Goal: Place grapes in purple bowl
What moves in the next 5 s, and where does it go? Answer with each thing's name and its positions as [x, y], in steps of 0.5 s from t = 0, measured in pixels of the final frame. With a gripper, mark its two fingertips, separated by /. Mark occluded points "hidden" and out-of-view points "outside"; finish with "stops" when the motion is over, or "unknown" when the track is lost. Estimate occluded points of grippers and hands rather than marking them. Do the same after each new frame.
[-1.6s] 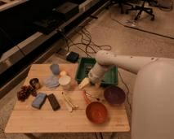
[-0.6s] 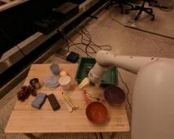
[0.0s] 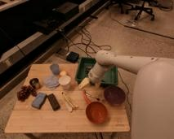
robot's right gripper: [79, 89]/[94, 86] [79, 89]/[94, 86] [73, 86]/[88, 82] [56, 82]/[72, 75] [39, 80]/[54, 71] [33, 85]/[43, 72] [36, 86]/[39, 72] [32, 88]/[34, 74] [26, 88]/[22, 76] [27, 93]/[21, 82] [29, 96]/[24, 87]

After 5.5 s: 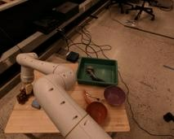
bunch of dark red grapes: [25, 95] [27, 87] [29, 79] [32, 78] [36, 79] [41, 80] [43, 81] [50, 81] [64, 90] [84, 96] [102, 103]
robot's right gripper: [25, 93]/[24, 92] [23, 87]/[22, 86] [29, 77]/[29, 76] [32, 74]/[33, 73] [37, 76]/[37, 75] [42, 78]/[42, 77] [42, 78]/[42, 77] [49, 78]/[50, 77] [63, 85]/[64, 84] [84, 91]/[84, 90] [107, 99]/[108, 98]

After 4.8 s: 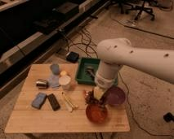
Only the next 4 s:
bunch of dark red grapes: [96, 100] [112, 107] [112, 107] [120, 98] [122, 96] [125, 95] [126, 93] [123, 91] [116, 93]
robot's right gripper: [98, 96]/[98, 95] [113, 101]/[113, 100] [112, 100]/[113, 99] [121, 93]/[122, 92] [128, 91]/[129, 90] [126, 92]/[127, 92] [126, 90]/[127, 90] [120, 90]/[127, 87] [112, 89]/[123, 84]

